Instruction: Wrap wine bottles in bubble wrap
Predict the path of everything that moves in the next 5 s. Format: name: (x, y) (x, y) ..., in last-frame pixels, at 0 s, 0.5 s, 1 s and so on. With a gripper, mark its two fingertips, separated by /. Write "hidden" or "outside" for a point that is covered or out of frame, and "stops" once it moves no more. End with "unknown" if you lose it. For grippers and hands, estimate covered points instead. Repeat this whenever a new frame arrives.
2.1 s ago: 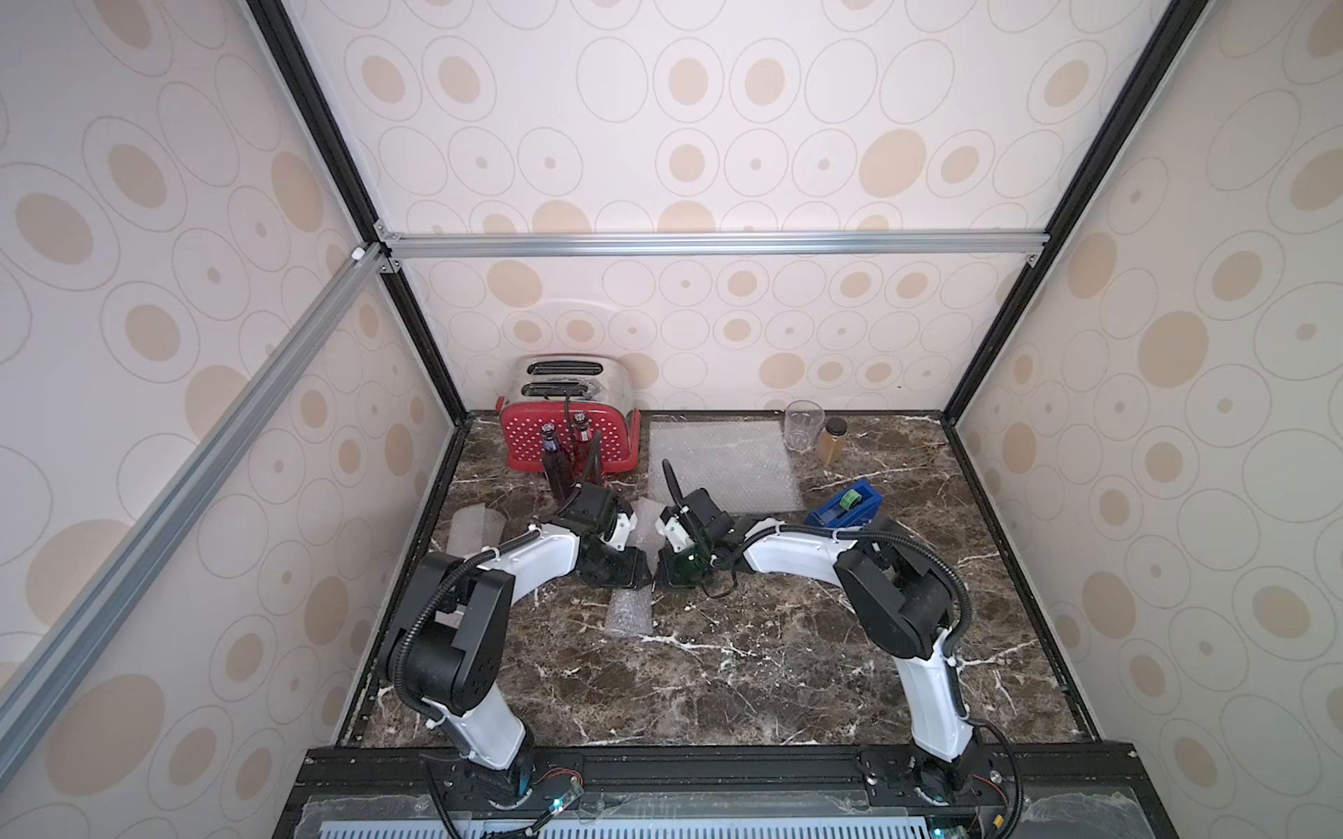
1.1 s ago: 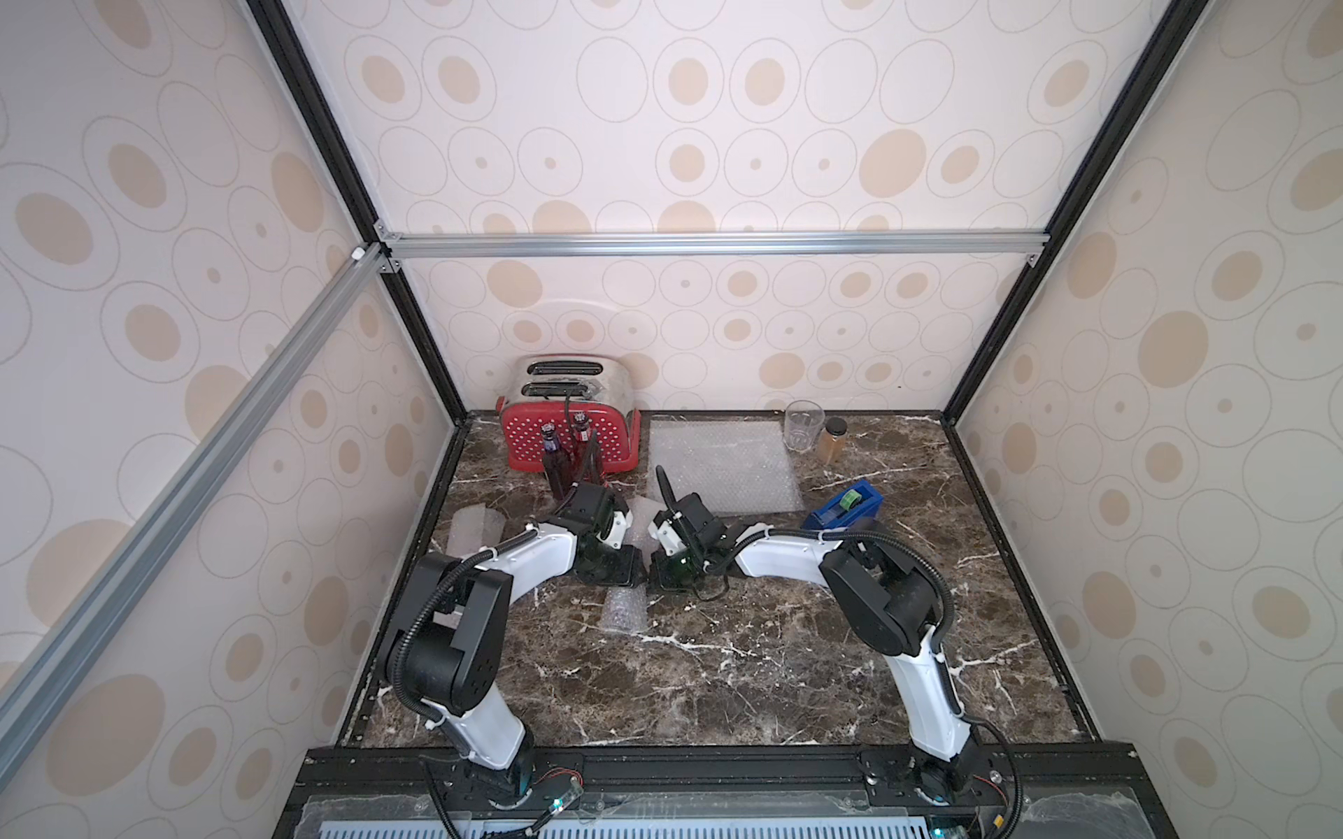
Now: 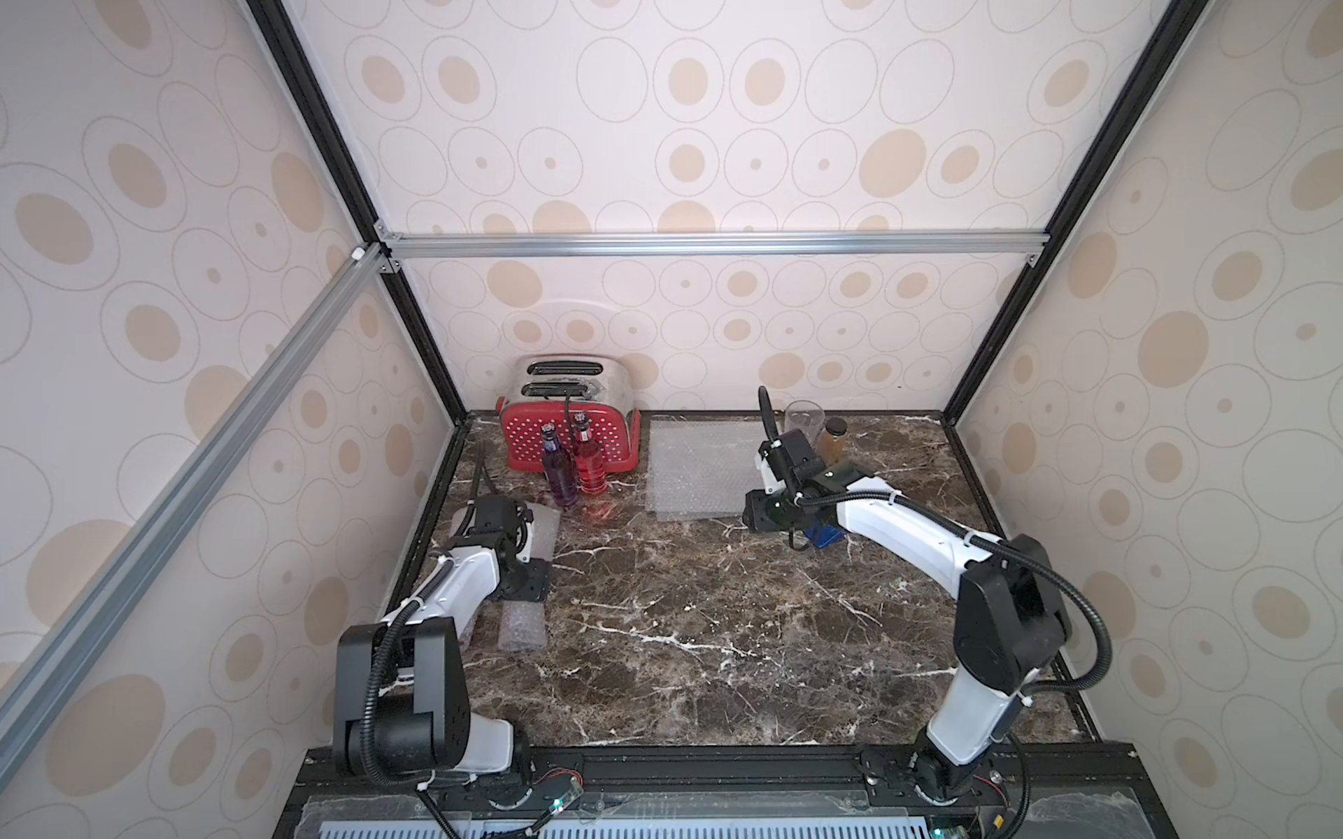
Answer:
bubble wrap sheet: (722, 466) (722, 466) (722, 466) (722, 466) (714, 490) (707, 515) (713, 581) (711, 597) (709, 597) (705, 588) (703, 584)
robot's left gripper: (510, 586)/(547, 586) (507, 544)/(559, 547) (525, 546)/(573, 550) (526, 547)/(574, 550) (527, 546)/(575, 549) (528, 544)/(576, 548) (530, 546)/(578, 550) (530, 546)/(578, 550) (528, 542)/(576, 546) (522, 528)/(571, 530) (521, 491)/(566, 489)
robot's right gripper: (746, 517)/(768, 516) (776, 493)/(799, 496) (776, 494)/(791, 496) (780, 499)/(786, 500) (784, 497)/(784, 497) (766, 523)/(766, 523) (796, 628)/(796, 628) (750, 589)/(775, 587) (671, 618)/(695, 590) (661, 593)/(688, 567) (667, 601)/(697, 580)

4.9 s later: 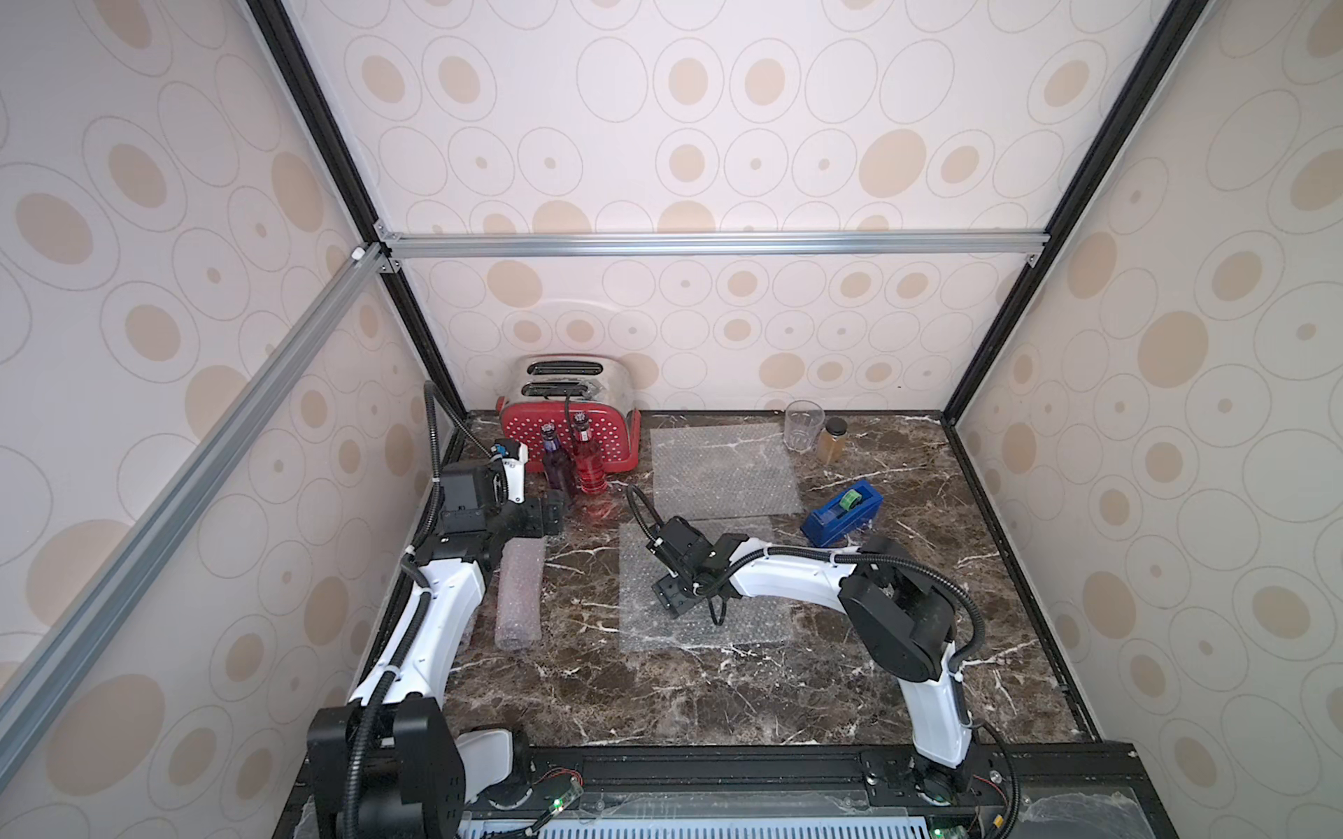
purple wine bottle: (558, 468) (558, 468) (558, 468) (558, 468) (563, 486) (606, 524) (629, 534) (662, 551) (711, 577) stops
robot's left gripper: (521, 498)/(568, 497) (528, 458)/(564, 459) (548, 436)/(570, 441) (556, 430)/(572, 434) (558, 446)/(571, 449) (584, 471)/(596, 471) (618, 484)/(627, 481) (620, 489)/(638, 483) (600, 556)/(626, 540) (616, 595)/(634, 584) (626, 593)/(639, 586)
robot's right gripper: (666, 599)/(696, 577) (680, 579)/(712, 560) (721, 587)/(753, 572) (730, 579)/(763, 564) (730, 576)/(763, 560) (642, 568)/(670, 541) (622, 566)/(643, 545) (634, 570)/(653, 557) (708, 608)/(732, 605) (696, 603)/(721, 601) (696, 607)/(721, 604)

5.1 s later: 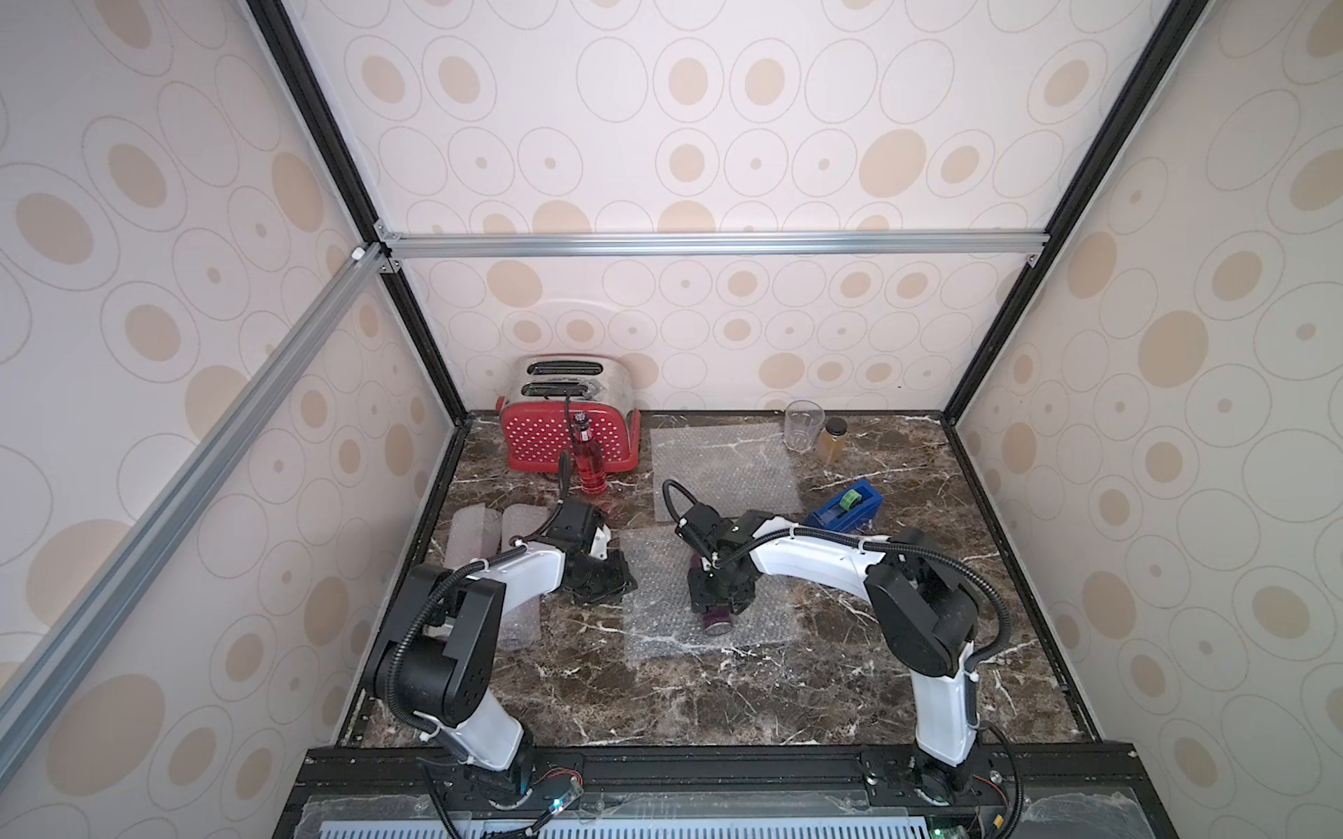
bubble wrap sheet: (707, 589) (709, 588) (709, 586) (709, 585) (709, 585) (709, 585) (709, 585) (709, 585) (704, 585) (693, 583) (681, 583)
robot's left gripper: (627, 591)/(638, 585) (628, 584)/(636, 579) (623, 580)/(638, 574) (640, 568)/(650, 565) (651, 589)/(663, 585) (677, 565)/(706, 559) (682, 577)/(700, 573) (682, 581)/(702, 577) (682, 584)/(701, 581) (682, 570)/(708, 566) (694, 560)/(718, 555)
robot's right gripper: (696, 607)/(721, 605) (696, 608)/(723, 606) (691, 601)/(718, 601) (693, 600)/(718, 603) (694, 596)/(724, 602) (769, 588)/(796, 597) (760, 600)/(784, 609) (772, 601)/(796, 610) (743, 598)/(758, 606) (731, 591)/(735, 593) (704, 595)/(708, 596)

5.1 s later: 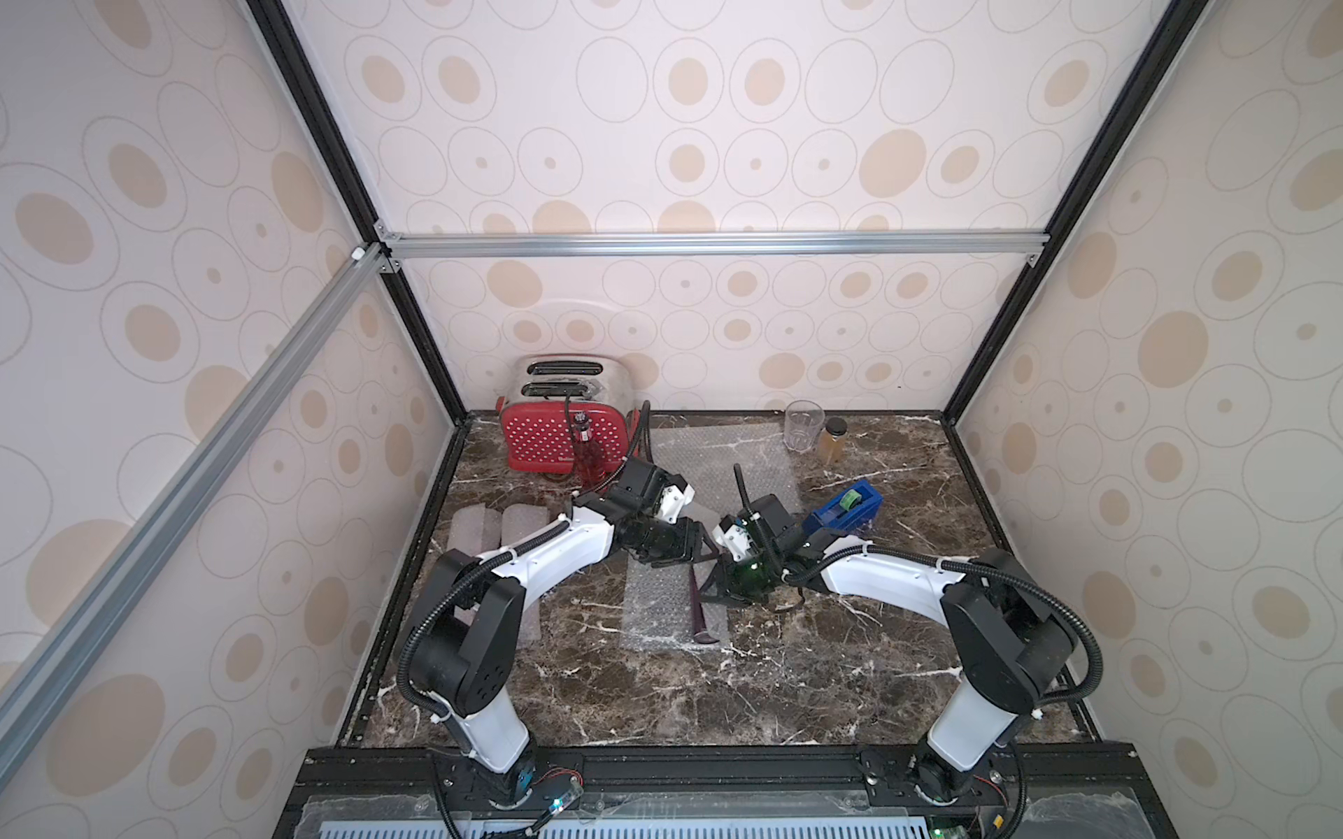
robot's left gripper: (695, 558)/(717, 553) (687, 564)/(687, 564) (683, 571)/(683, 571) (662, 574)/(677, 571) (664, 575)/(670, 574) (685, 594)/(687, 593) (676, 591)/(685, 589) (622, 568)/(642, 562) (647, 578)/(648, 577) (677, 569)/(677, 569) (706, 565)/(706, 565)
robot's right gripper: (698, 597)/(702, 599) (688, 597)/(705, 601) (707, 602)/(736, 604) (687, 613)/(715, 615) stops

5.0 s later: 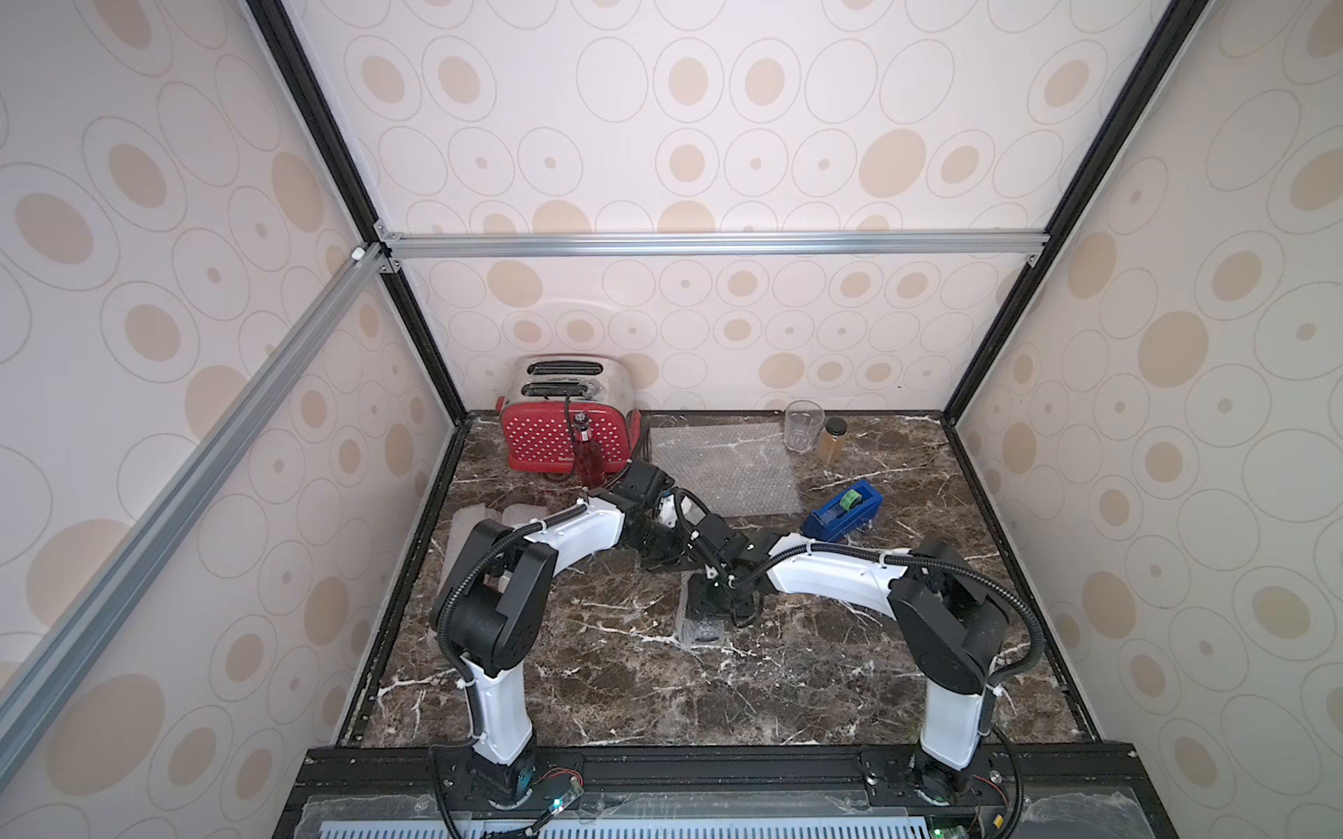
robot's left gripper: (706, 565)/(706, 565) (712, 566)/(712, 566) (719, 565)/(719, 565) (719, 565)/(719, 565) (720, 565)/(720, 565) (720, 565)/(720, 565) (717, 564)/(727, 562) (710, 561)/(719, 559) (706, 563)/(715, 562) (683, 539)/(709, 537) (662, 591)/(683, 589)
robot's right gripper: (689, 614)/(715, 615) (698, 612)/(729, 611) (702, 599)/(729, 598) (695, 596)/(725, 596) (689, 591)/(721, 590) (732, 607)/(733, 607) (731, 613)/(738, 614) (728, 596)/(741, 597) (722, 606)/(722, 606) stops

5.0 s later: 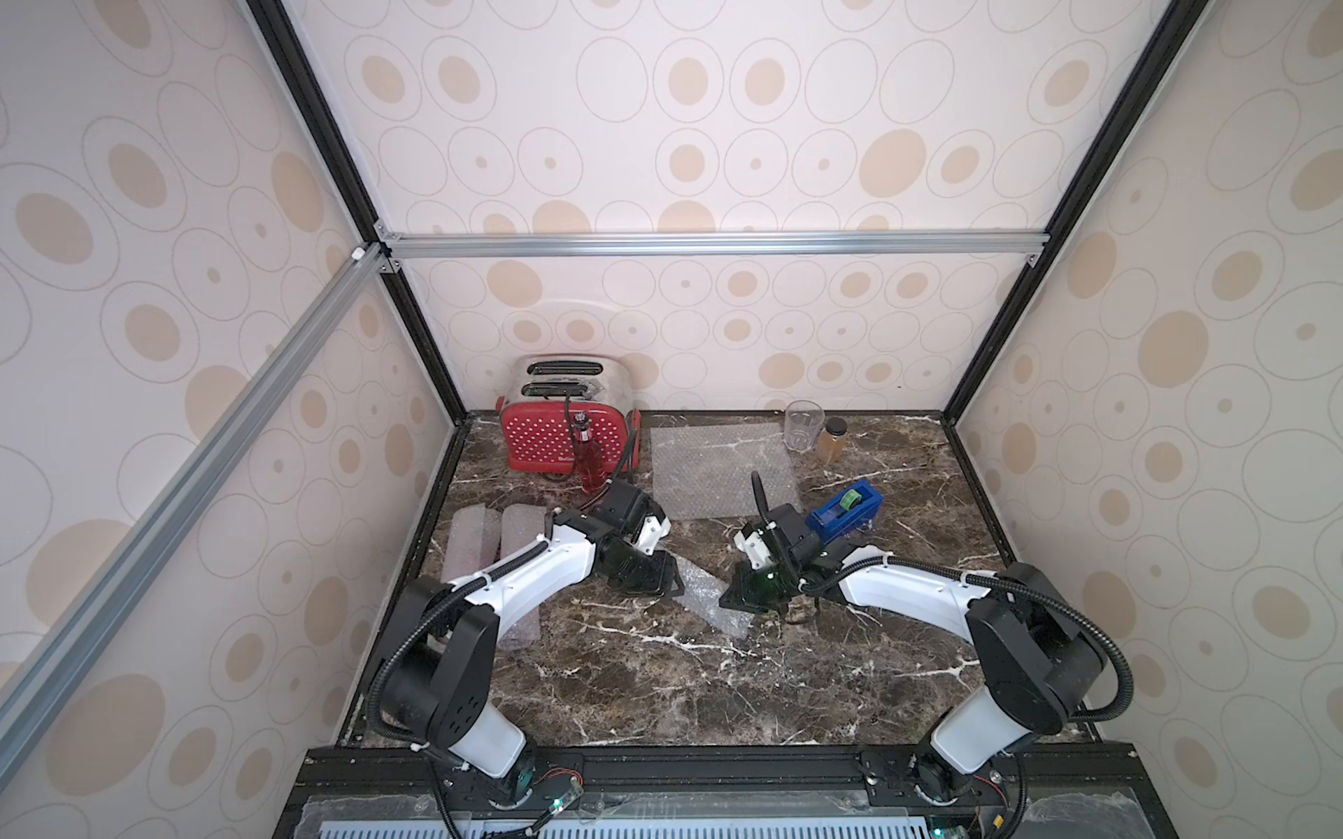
bubble wrap sheet: (686, 587) (699, 579) (708, 576) stops
purple wine bottle: (688, 589) (701, 581) (710, 580) stops
robot's left gripper: (662, 591)/(683, 589) (676, 579)/(696, 574) (689, 563)/(714, 557) (696, 563)/(719, 558) stops
robot's right gripper: (724, 602)/(724, 602) (726, 599)/(726, 599) (726, 601)/(726, 601) (731, 588)/(746, 593) (745, 596)/(758, 602) (747, 605)/(762, 611) (837, 526)/(850, 539) (838, 513)/(844, 524) (830, 511)/(833, 518) (828, 500)/(831, 510) (817, 498)/(819, 507)

